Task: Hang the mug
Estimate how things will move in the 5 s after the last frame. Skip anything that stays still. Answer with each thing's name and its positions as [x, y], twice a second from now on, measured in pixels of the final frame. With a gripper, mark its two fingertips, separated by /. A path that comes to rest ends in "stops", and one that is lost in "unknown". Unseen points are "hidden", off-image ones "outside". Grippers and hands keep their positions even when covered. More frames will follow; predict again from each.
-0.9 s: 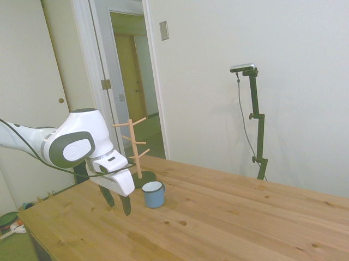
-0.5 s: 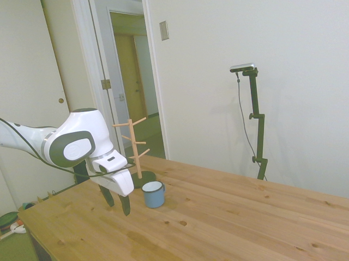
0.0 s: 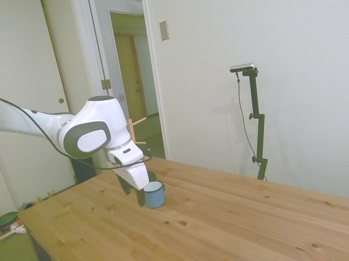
blue mug: [154, 195] [154, 195] [154, 195] [154, 195] [154, 195] [154, 195] [153, 197] [152, 195] [148, 177] [144, 160] [142, 145]
gripper: [142, 202]/[129, 192] [151, 191]/[142, 180] [158, 192]/[149, 181] [163, 200]/[155, 188] [163, 202]/[155, 191] [162, 201]/[155, 192] [160, 201]/[156, 196] [157, 199]/[156, 198] [154, 189]/[154, 189] [147, 163]/[147, 163] [148, 143]/[148, 143]

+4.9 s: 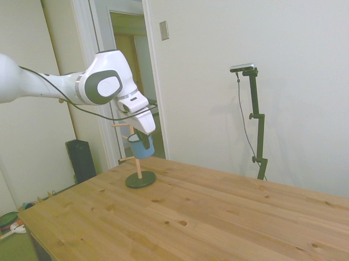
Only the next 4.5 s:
blue mug: [141, 146] [145, 143] [141, 147] [141, 147] [141, 147] [138, 147] [134, 148] [131, 149] [136, 153] [138, 157]
gripper: [147, 145]/[147, 145] [150, 144]/[150, 144] [147, 147]/[147, 147] [144, 148]/[144, 148] [147, 147]/[147, 147] [142, 147]/[142, 147] [140, 147]/[140, 147] [136, 148]/[136, 148] [136, 150]/[136, 150] [140, 151]/[136, 150]

